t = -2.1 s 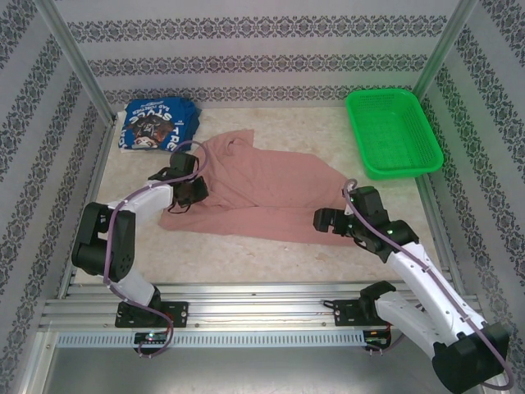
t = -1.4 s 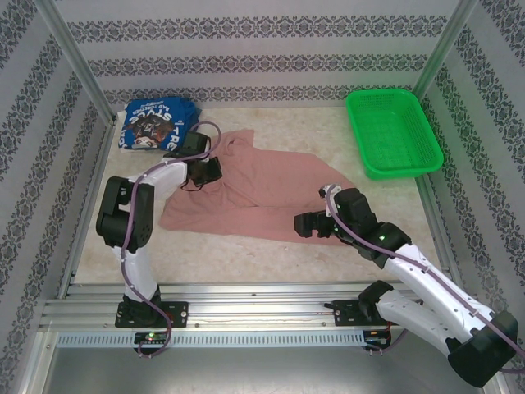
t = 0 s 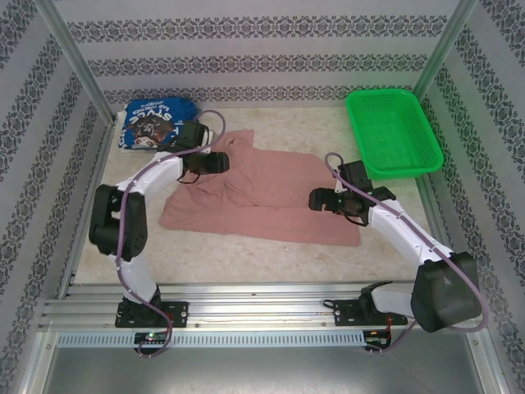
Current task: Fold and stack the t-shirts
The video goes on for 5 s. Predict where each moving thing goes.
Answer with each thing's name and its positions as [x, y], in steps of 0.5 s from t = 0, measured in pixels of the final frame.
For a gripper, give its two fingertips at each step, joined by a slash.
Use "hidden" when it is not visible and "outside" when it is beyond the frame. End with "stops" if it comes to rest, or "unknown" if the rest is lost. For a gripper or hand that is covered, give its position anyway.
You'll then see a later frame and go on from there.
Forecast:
robot's left gripper: [211, 166]/[225, 165] [212, 175]/[225, 175] [211, 178]/[221, 178] [219, 178]/[219, 179] [225, 172]/[227, 172] [212, 148]/[239, 151] [218, 123]/[241, 123] [213, 146]/[236, 144] [209, 158]/[233, 156] [207, 165]/[231, 163] [206, 167]/[230, 165]
robot's right gripper: [314, 201]/[339, 205] [313, 206]/[338, 209] [315, 207]/[340, 210] [317, 208]/[342, 212] [317, 210]/[342, 213] [327, 194]/[353, 200] [322, 167]/[343, 171] [318, 163]/[335, 166] [321, 163]/[327, 164] [319, 166]/[319, 166] [295, 194]/[298, 193]

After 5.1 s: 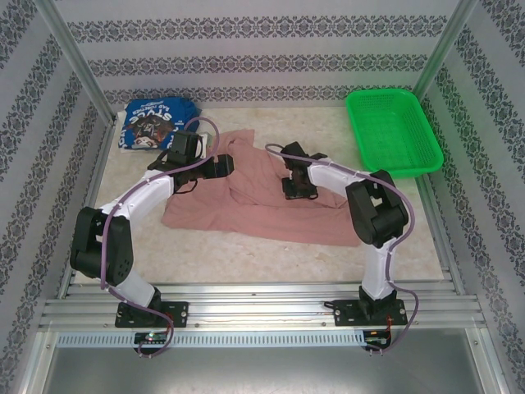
robot's right gripper: [291, 195]/[298, 194] [316, 169]/[329, 172] [320, 184]/[329, 188] [323, 190]/[332, 193] [322, 188]/[325, 189] [325, 176]/[328, 177] [334, 165]/[334, 165] [312, 181]/[315, 181] [311, 178]/[324, 177] [323, 178]/[333, 183] [323, 181]/[332, 186]

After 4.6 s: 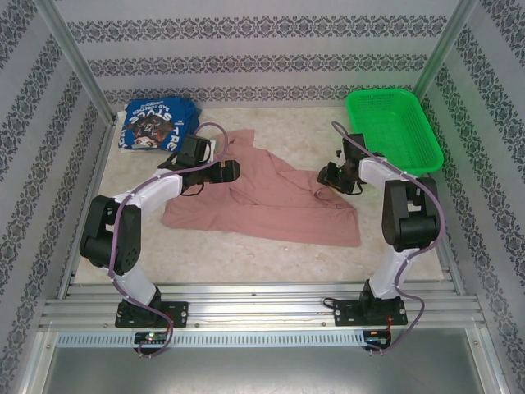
robot's left gripper: [213, 173]/[236, 171] [212, 173]/[235, 171] [212, 173]/[235, 171] [216, 133]/[241, 130] [216, 124]/[237, 124] [225, 128]/[246, 130] [239, 137]/[257, 142] [237, 133]/[246, 135] [230, 139]/[237, 140] [210, 156]/[211, 155] [201, 152]/[214, 145]
robot's right gripper: [321, 181]/[331, 186] [323, 179]/[331, 185] [327, 182]/[328, 183] [337, 159]/[337, 160] [344, 134]/[345, 134] [338, 141]/[338, 141] [332, 150]/[333, 150] [333, 153]/[334, 153] [337, 154]/[338, 154] [342, 158]/[342, 158] [344, 165]/[345, 165]

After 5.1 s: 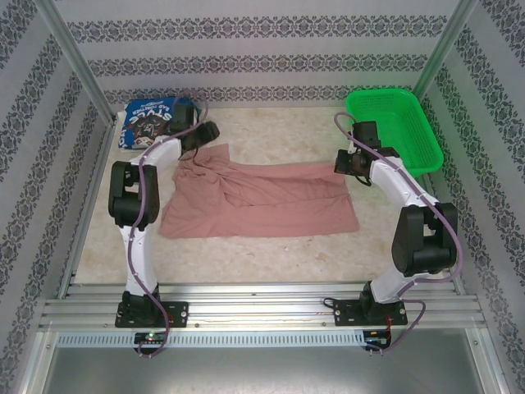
pink t-shirt: [255, 197] [255, 198] [255, 198] [255, 198] [258, 186] [259, 182] [260, 184] [260, 190] [259, 198] stops
robot's left gripper: [202, 139]/[214, 132] [220, 139]/[233, 138] [217, 145]/[228, 146] [220, 146]/[220, 146] [210, 116]/[210, 116] [196, 101]/[196, 101] [191, 119]/[191, 119] [185, 140]/[185, 140] [176, 168]/[176, 168] [171, 179]/[171, 178] [174, 189]/[175, 189]
robot's right gripper: [344, 165]/[345, 165] [343, 167]/[344, 167] [342, 167]/[343, 167] [342, 169]/[342, 169] [350, 138]/[350, 138] [346, 129]/[346, 129] [346, 129]/[347, 129] [350, 153]/[351, 153] [356, 175]/[357, 175] [362, 182]/[363, 183] [360, 193]/[366, 195]

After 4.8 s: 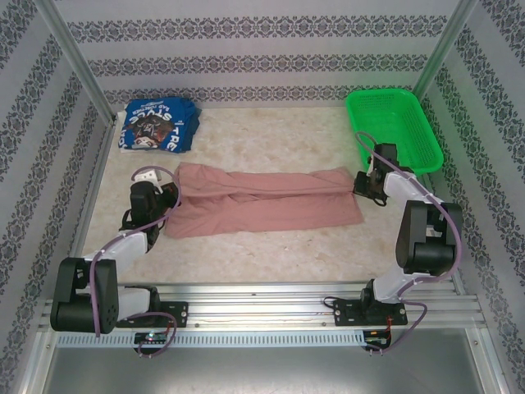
robot's left gripper: [173, 185]/[173, 184] [173, 195]/[173, 195] [150, 189]/[157, 185] [177, 180]/[193, 175] [201, 182]/[216, 179] [206, 183]/[218, 182] [205, 185]/[215, 184] [212, 184]/[214, 184] [209, 216]/[214, 216] [185, 198]/[211, 196] [196, 196]/[201, 195]
robot's right gripper: [361, 190]/[363, 190] [359, 190]/[371, 195] [349, 175]/[360, 179] [330, 186]/[338, 189] [331, 186]/[340, 189] [331, 189]/[339, 191] [331, 188]/[340, 191] [332, 188]/[341, 191] [331, 186]/[343, 189] [333, 185]/[347, 188] [338, 203]/[347, 205]

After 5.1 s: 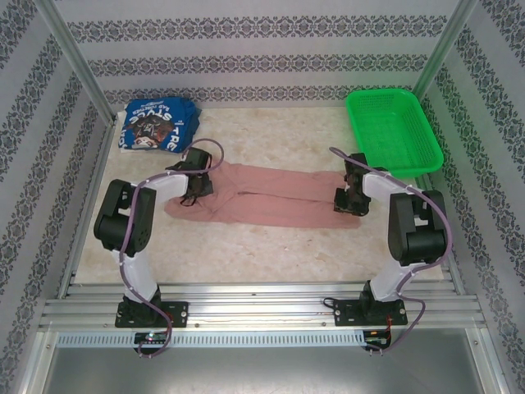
pink t-shirt: [262, 195] [265, 185] [270, 177] [268, 177] [269, 178] [271, 183] [266, 189] stops
robot's left gripper: [198, 190]/[202, 189] [211, 161]/[214, 160] [221, 144]/[227, 144] [196, 143]/[221, 138] [200, 154]/[220, 151] [215, 143]/[233, 141] [228, 136]/[249, 132] [208, 105]/[225, 101] [211, 150]/[215, 150] [217, 139]/[222, 138] [226, 135]/[234, 133]
robot's right gripper: [339, 210]/[347, 212] [328, 231]/[336, 232] [323, 208]/[335, 210] [326, 208]/[336, 210] [320, 216]/[330, 217] [302, 235]/[311, 234] [268, 245]/[278, 245] [274, 177]/[286, 178] [286, 184]/[298, 185] [294, 208]/[305, 209] [297, 211]/[308, 212]

